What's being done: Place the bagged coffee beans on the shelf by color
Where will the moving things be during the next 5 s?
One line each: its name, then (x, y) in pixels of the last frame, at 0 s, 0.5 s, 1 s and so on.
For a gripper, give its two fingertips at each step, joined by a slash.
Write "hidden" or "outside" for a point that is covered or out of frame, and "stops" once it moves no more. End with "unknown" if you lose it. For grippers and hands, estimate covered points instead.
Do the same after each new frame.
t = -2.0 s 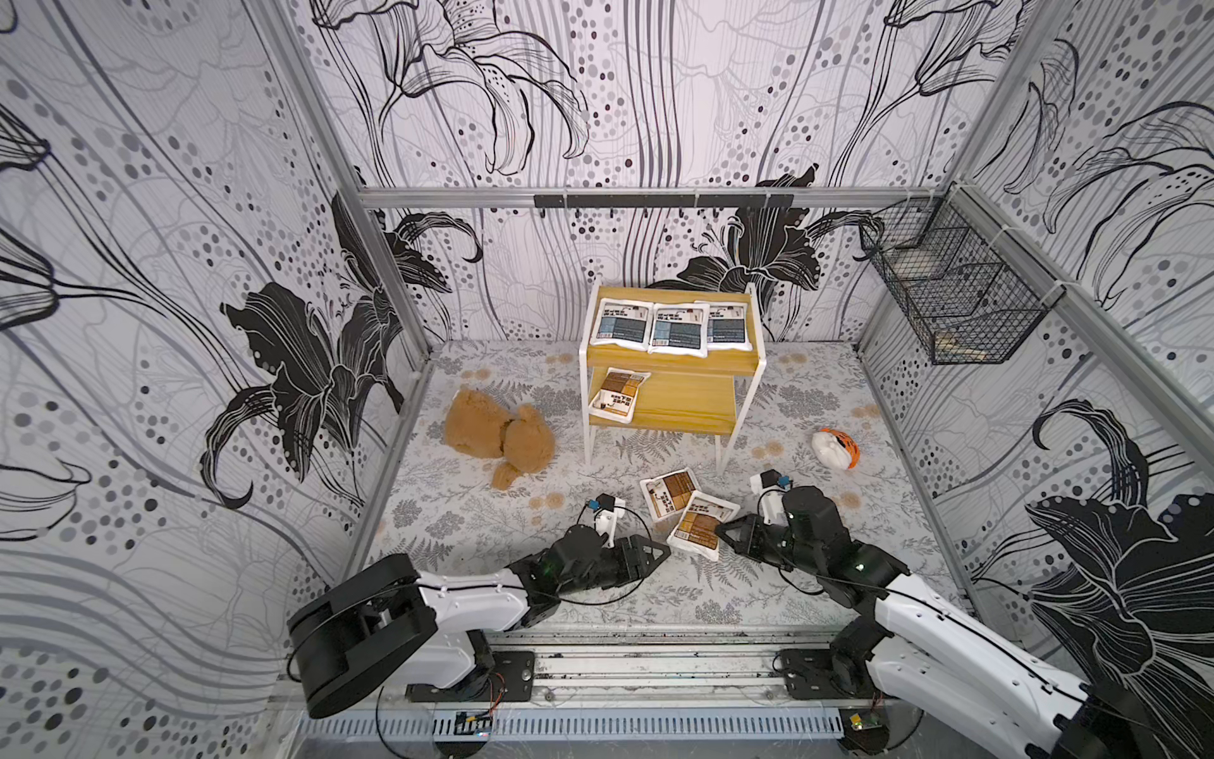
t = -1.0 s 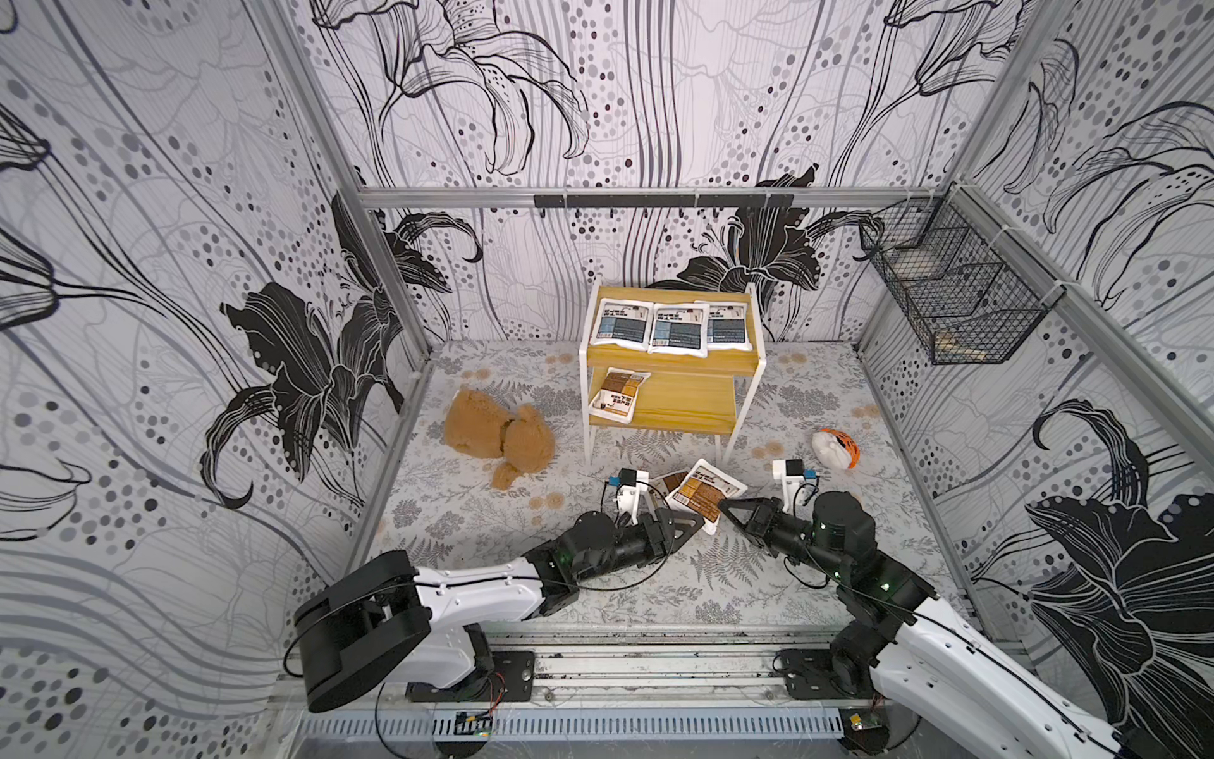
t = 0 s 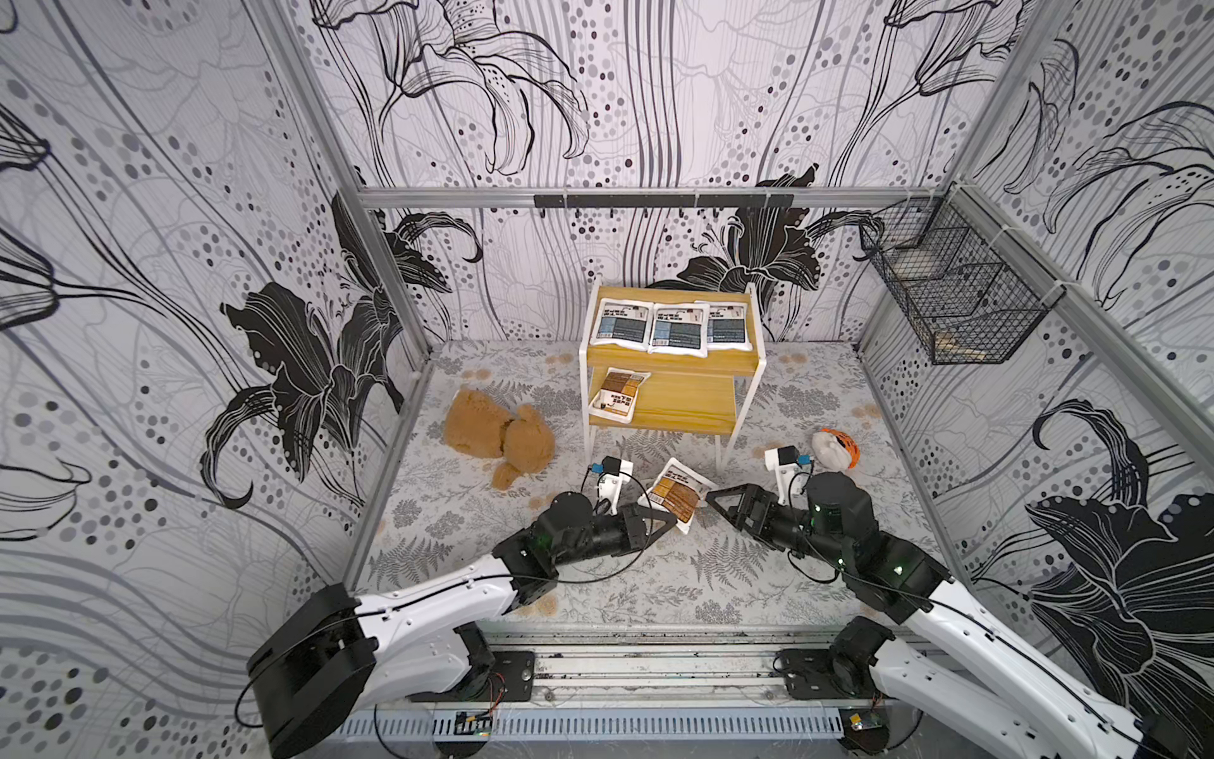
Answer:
robot's left gripper: (676, 520)/(676, 520) (671, 532)/(671, 532) (671, 539)/(671, 539) (657, 525)/(666, 525) (643, 513)/(649, 507) (660, 514)/(665, 508) (682, 516)/(688, 510) (692, 509)/(696, 506) (694, 508)/(694, 508) (664, 501)/(664, 501) (665, 536)/(665, 536)
robot's right gripper: (707, 498)/(728, 512) (694, 475)/(714, 488) (696, 485)/(700, 488) (707, 480)/(708, 480) (720, 479)/(720, 479) (709, 471)/(709, 472) (702, 473)/(702, 473) (702, 473)/(702, 473) (702, 471)/(703, 477) (715, 469)/(724, 493) (676, 465)/(697, 475)

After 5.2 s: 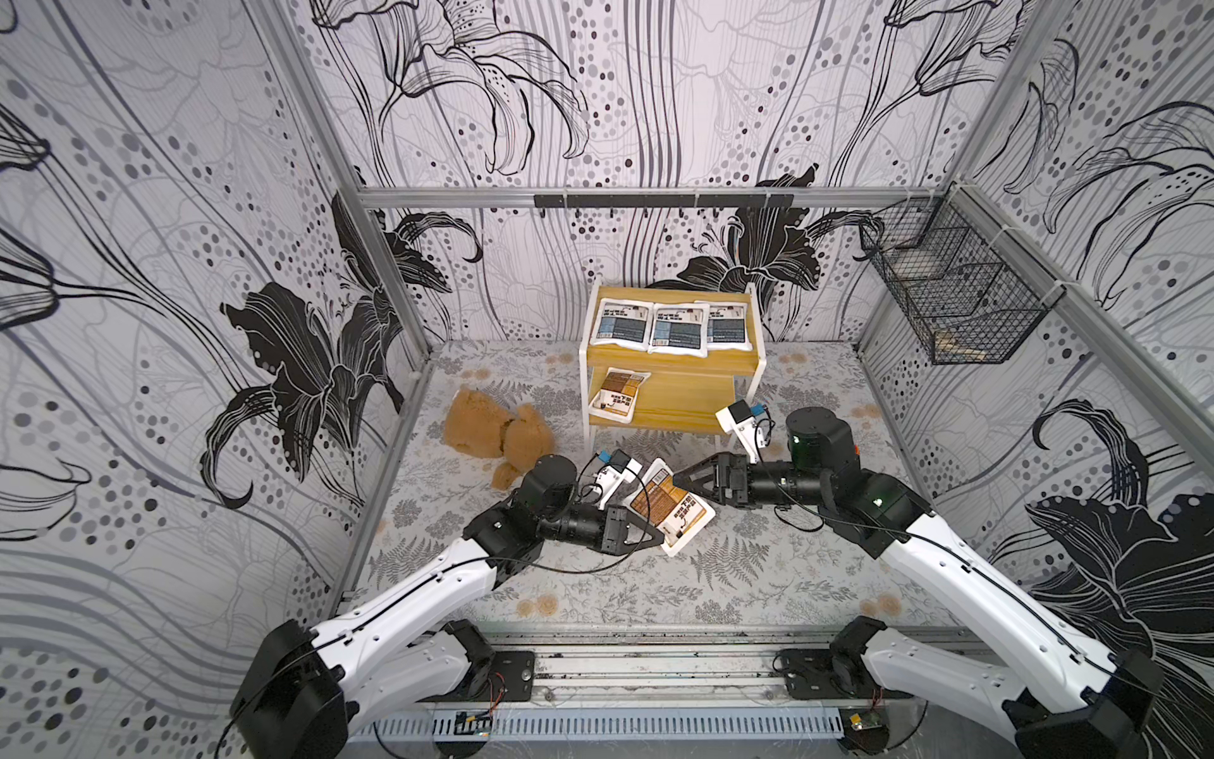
orange and white coffee bag: (668, 507) (666, 509) (664, 512) (660, 511) (662, 510) (676, 472) (684, 438) (673, 420) stops
robot's left gripper: (663, 539)/(663, 539) (657, 544)/(657, 544) (652, 546)/(652, 546) (649, 543)/(649, 543) (645, 541)/(647, 542) (579, 500)/(591, 496) (576, 501)/(587, 495) (575, 506)/(586, 500) stops
robot's right gripper: (674, 480)/(693, 485) (677, 498)/(695, 500) (680, 511)/(687, 511) (680, 519)/(686, 518) (684, 523)/(684, 523) (695, 504)/(695, 504) (697, 461)/(698, 461) (680, 439)/(681, 439) (669, 420)/(669, 420) (664, 421)/(678, 432) (663, 420)/(693, 441)

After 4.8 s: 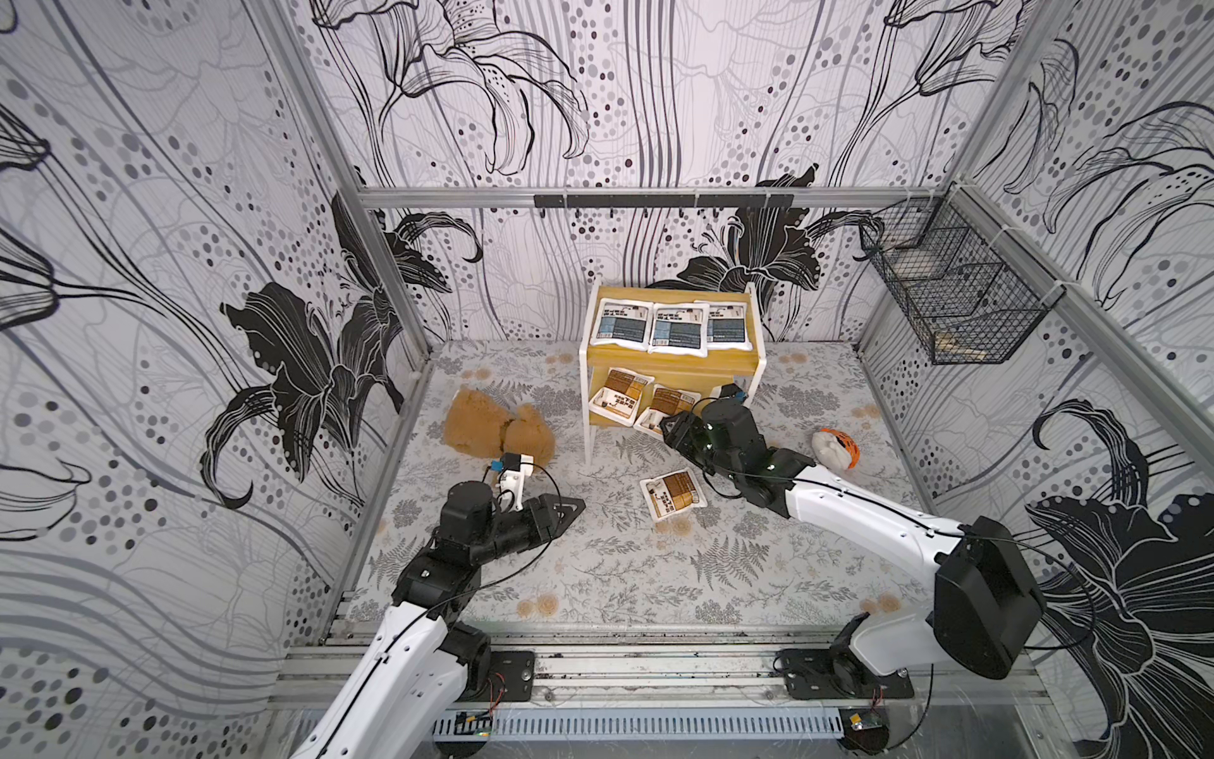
robot's left gripper: (574, 511)/(585, 505) (572, 509)/(584, 502) (574, 512)/(585, 503) (575, 511)/(585, 502) (574, 511)/(585, 503) (574, 512)/(585, 503) (592, 536)/(604, 526) (605, 536)/(620, 525) (608, 539)/(627, 526) (615, 519)/(634, 508) (634, 499)/(656, 501)
robot's right gripper: (663, 421)/(684, 436) (668, 419)/(701, 442) (664, 439)/(701, 456) (632, 473)/(673, 482) (635, 439)/(677, 448) (626, 451)/(668, 456) (646, 517)/(687, 518) (692, 515)/(729, 528) (693, 515)/(727, 529) (689, 507)/(722, 523) (688, 502)/(720, 519)

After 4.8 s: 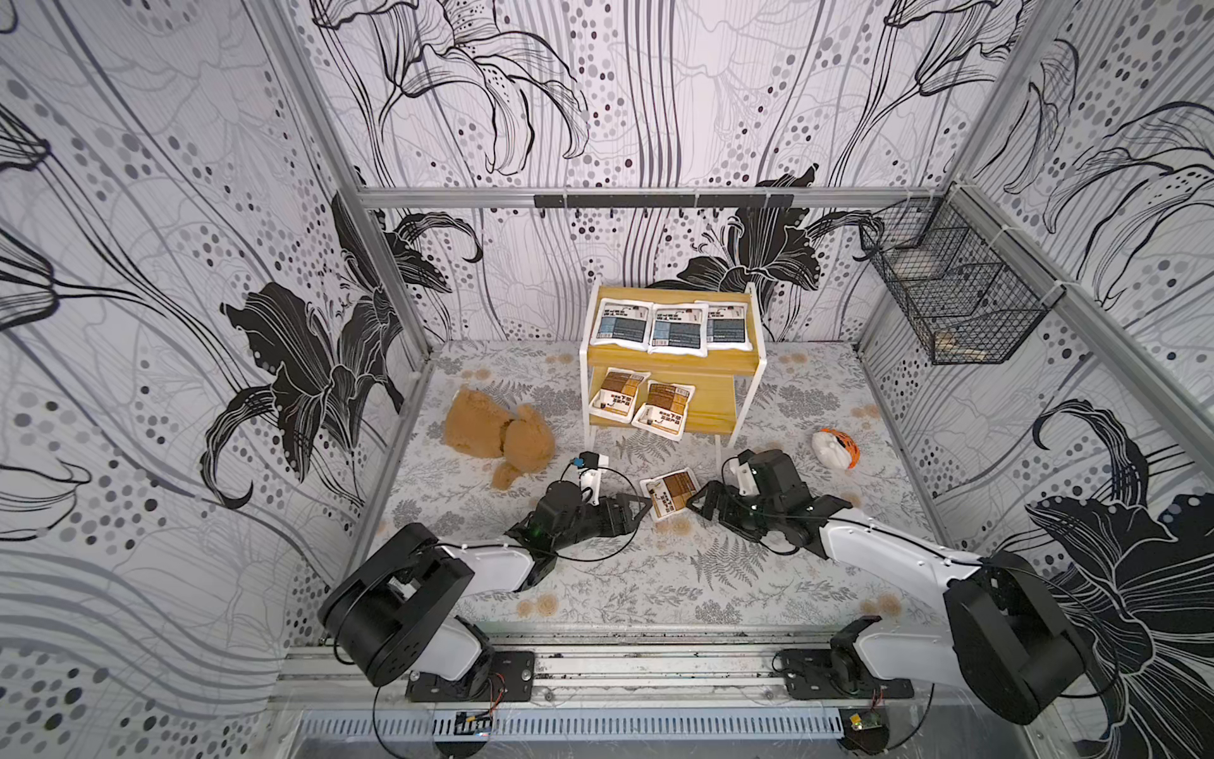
robot's left gripper: (630, 504)/(650, 502) (634, 490)/(657, 494) (640, 486)/(664, 492) (649, 499)/(672, 506) (660, 527)/(681, 535) (642, 500)/(664, 502) (649, 492)/(671, 495) (655, 501)/(676, 504) (656, 505)/(677, 508) (643, 512)/(665, 515) (635, 505)/(656, 506)
robot's right gripper: (688, 503)/(720, 520) (692, 501)/(724, 518) (696, 511)/(728, 528) (698, 513)/(731, 531) (701, 513)/(734, 532) (693, 507)/(724, 527) (688, 507)/(711, 525) (686, 509)/(698, 520) (686, 504)/(701, 517) (689, 493)/(707, 507) (683, 486)/(698, 498)

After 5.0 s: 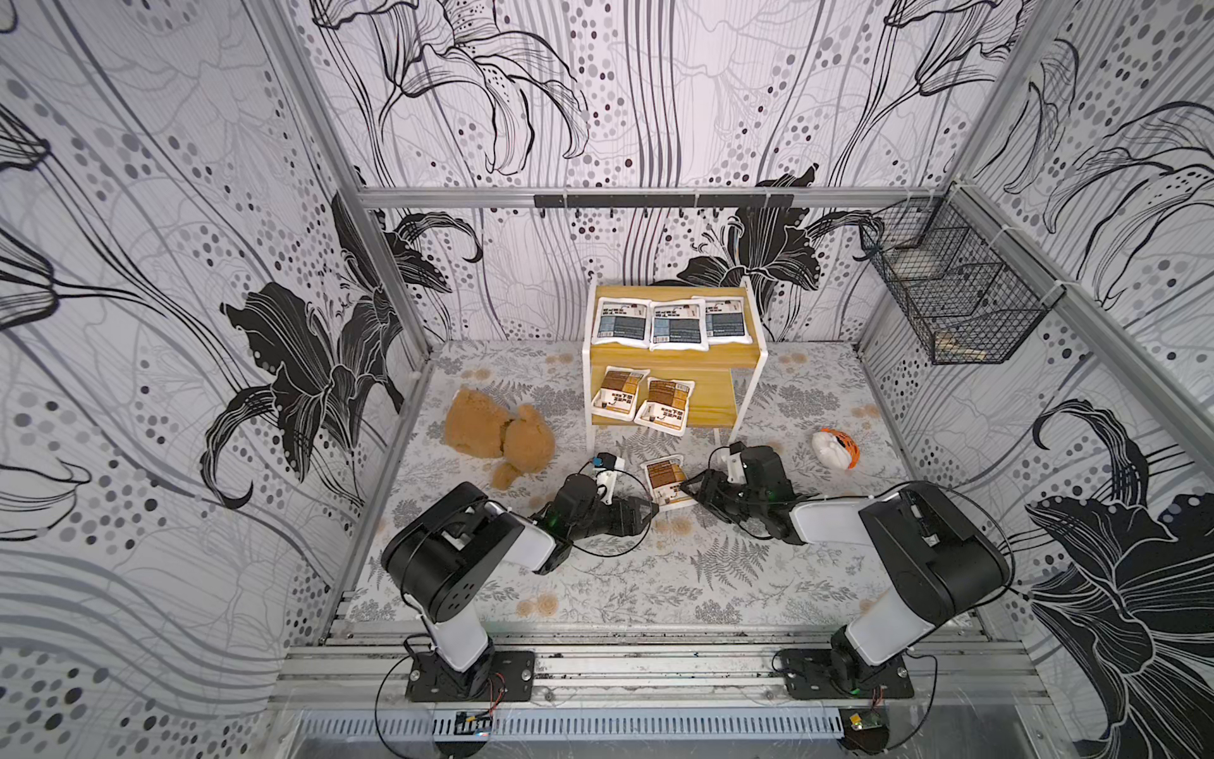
orange and white coffee bag: (668, 482) (670, 482) (687, 484) (702, 472) (710, 463) (709, 462) (709, 463) (699, 450) (697, 427) (702, 418) (705, 410)
robot's left gripper: (635, 505)/(656, 506) (631, 513)/(652, 514) (627, 517)/(646, 515) (645, 525)/(659, 523) (668, 508)/(680, 506) (694, 496)/(703, 495) (700, 492)/(702, 491) (696, 483)/(696, 483) (698, 437)/(698, 437) (695, 434)/(695, 434) (698, 425)/(698, 425)
robot's right gripper: (683, 486)/(698, 498) (690, 500)/(691, 500) (708, 499)/(708, 499) (734, 507)/(734, 508) (733, 480)/(734, 480) (732, 481)/(732, 482) (732, 484)/(733, 484) (733, 481)/(746, 497) (734, 478)/(758, 495) stops

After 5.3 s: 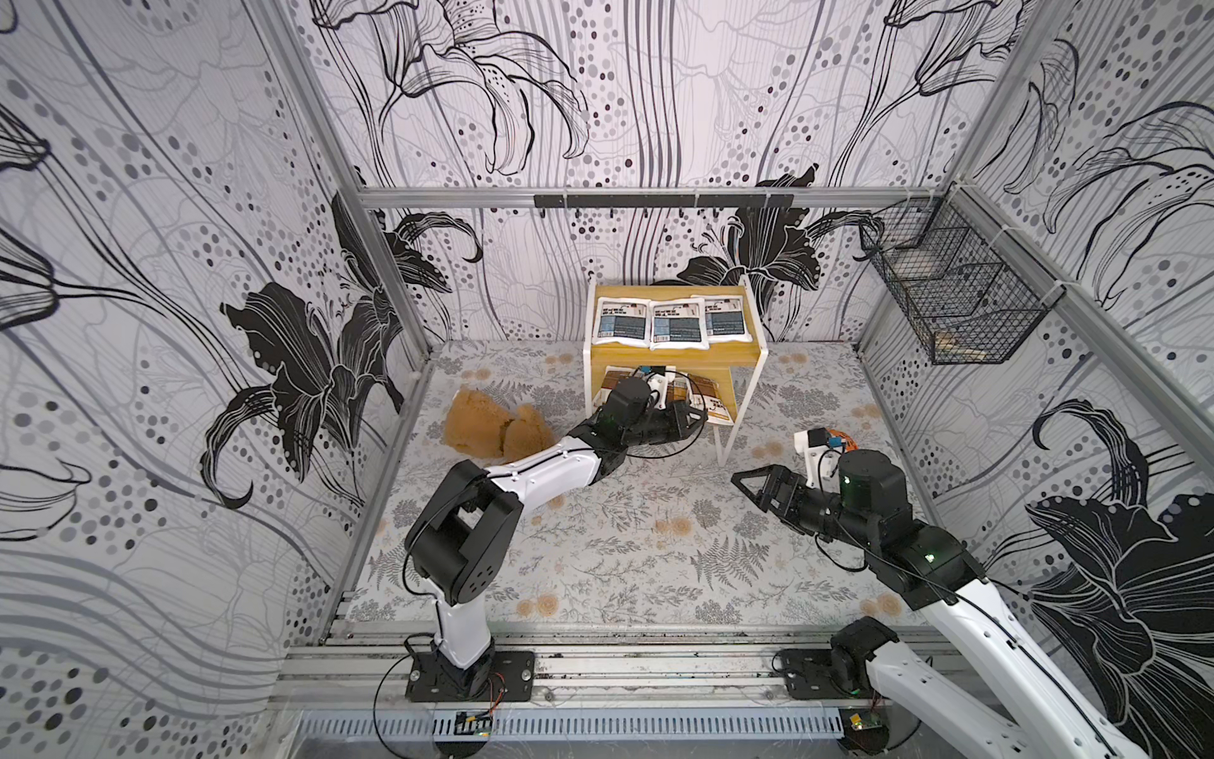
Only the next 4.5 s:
robot's left gripper: (700, 412)/(700, 412) (701, 406)/(702, 406) (693, 409)/(705, 405) (681, 404)/(704, 400) (667, 416)/(691, 411) (661, 429)/(683, 429) (621, 493)/(651, 494) (551, 497)/(589, 495) (517, 485)/(563, 481) (488, 467)/(534, 456)
robot's right gripper: (733, 479)/(757, 495) (733, 479)/(758, 495) (735, 480)/(759, 497) (737, 480)/(760, 497) (739, 479)/(761, 497) (734, 485)/(758, 503) (735, 499)/(773, 509) (779, 485)/(829, 485) (768, 471)/(816, 465) (778, 448)/(824, 447)

